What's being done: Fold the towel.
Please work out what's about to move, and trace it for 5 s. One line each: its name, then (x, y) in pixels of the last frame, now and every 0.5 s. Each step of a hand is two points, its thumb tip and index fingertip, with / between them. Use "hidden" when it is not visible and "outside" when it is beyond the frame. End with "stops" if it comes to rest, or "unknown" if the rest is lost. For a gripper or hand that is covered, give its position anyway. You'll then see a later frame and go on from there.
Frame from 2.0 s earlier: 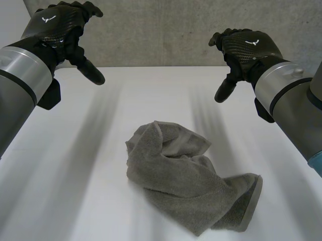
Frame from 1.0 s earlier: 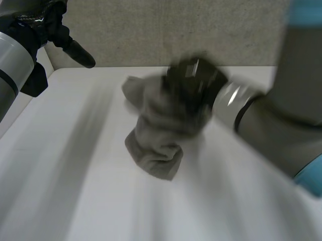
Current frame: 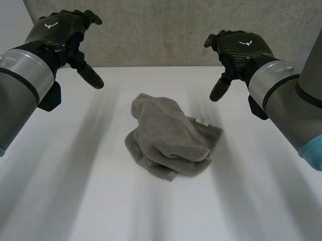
gray towel: (170, 138) (170, 138) (170, 138) (170, 138) (170, 138) (167, 140) (165, 141) (165, 142) (166, 142) (167, 142) (163, 144)
left robot hand: (101, 86)/(100, 23) (102, 87)/(101, 24) (106, 99)/(107, 41) (125, 133)/(129, 89) (145, 159)/(150, 127) (136, 148)/(142, 111) (127, 136)/(134, 94) (131, 162)/(144, 119) (144, 167)/(158, 138) (120, 148)/(130, 129) (116, 156)/(130, 127)
right robot hand: (213, 99)/(206, 46) (213, 99)/(205, 47) (214, 105)/(205, 55) (214, 127)/(203, 91) (210, 156)/(201, 139) (218, 144)/(209, 129) (225, 133)/(217, 119) (230, 129)/(223, 117) (231, 134)/(223, 121) (238, 132)/(231, 120) (236, 135)/(228, 123)

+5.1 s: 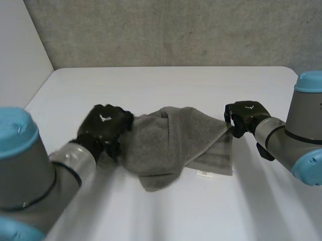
gray towel: (162, 145) (161, 144) (156, 131) (151, 127) (150, 134) (148, 141) (149, 142) (157, 113) (166, 122) (171, 136) (175, 131)
left robot hand: (115, 158)/(130, 127) (145, 175)/(163, 141) (125, 138)/(133, 109) (114, 124)/(119, 91) (122, 136)/(128, 101) (130, 148)/(138, 111) (117, 132)/(121, 100) (88, 47)/(92, 36) (115, 88)/(123, 63) (141, 153)/(151, 115) (138, 162)/(151, 133)
right robot hand: (235, 136)/(228, 123) (235, 137)/(227, 125) (238, 116)/(229, 103) (235, 108)/(225, 95) (226, 119)/(217, 107) (217, 130)/(209, 118) (213, 132)/(205, 120) (218, 52)/(209, 47) (218, 57)/(210, 50) (226, 100)/(219, 89) (241, 110)/(235, 99)

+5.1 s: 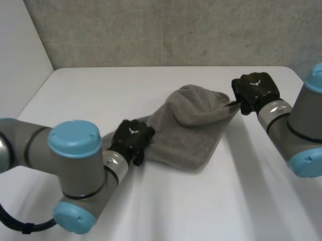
gray towel: (176, 130) (159, 140) (154, 145) (154, 146) (155, 146) (155, 146) (156, 143) (145, 135) (127, 126) (133, 126) (139, 126)
left robot hand: (138, 164)/(151, 137) (108, 135)/(116, 115) (103, 130)/(110, 95) (112, 147)/(122, 110) (122, 168)/(136, 134) (121, 177)/(137, 143) (116, 164)/(128, 134) (109, 137)/(116, 109) (99, 108)/(102, 75) (92, 127)/(99, 94) (85, 147)/(96, 113)
right robot hand: (245, 112)/(238, 101) (250, 108)/(240, 98) (228, 120)/(219, 110) (223, 128)/(215, 117) (225, 133)/(217, 122) (225, 134)/(217, 124) (226, 133)/(218, 122) (236, 113)/(226, 102) (252, 81)/(240, 71) (223, 88)/(213, 77) (195, 96)/(185, 83)

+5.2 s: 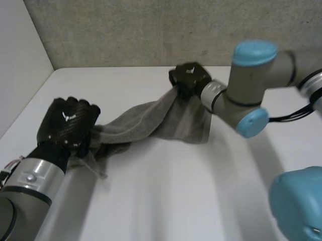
gray towel: (142, 127) (163, 122) (159, 55) (160, 97) (162, 114) (163, 117) (164, 114) (168, 89) (171, 111) (176, 134) (177, 128)
left robot hand: (82, 155)/(95, 120) (81, 120)/(91, 90) (77, 23)/(85, 17) (101, 105)/(108, 86) (102, 136)/(108, 112) (96, 141)/(101, 118) (86, 138)/(92, 114) (66, 102)/(75, 69) (67, 135)/(83, 100) (75, 150)/(93, 123) (97, 118)/(112, 97)
right robot hand: (184, 98)/(174, 86) (232, 102)/(210, 85) (246, 21)/(231, 18) (226, 110)/(213, 98) (233, 136)/(221, 122) (246, 135)/(238, 122) (262, 126)/(255, 113) (282, 87)/(274, 70) (302, 106)/(290, 88) (298, 123)/(283, 107) (263, 110)/(255, 97)

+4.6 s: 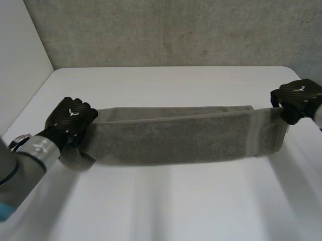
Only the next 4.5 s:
gray towel: (177, 136) (177, 126) (175, 129) (174, 129) (202, 131) (185, 133) (175, 134) (181, 135) (179, 136) (173, 137)
left robot hand: (77, 142)/(94, 118) (102, 111)/(116, 91) (95, 121)/(114, 76) (88, 133)/(105, 95) (88, 143)/(99, 101) (90, 116)/(98, 65) (104, 120)/(114, 68) (112, 125)/(124, 74) (127, 134)/(138, 85) (143, 145)/(153, 97)
right robot hand: (289, 122)/(275, 106) (257, 107)/(250, 94) (253, 129)/(240, 92) (261, 141)/(251, 123) (308, 129)/(300, 114) (205, 117)/(188, 98) (196, 134)/(177, 109) (228, 148)/(214, 126) (218, 151)/(205, 124) (198, 152)/(184, 118)

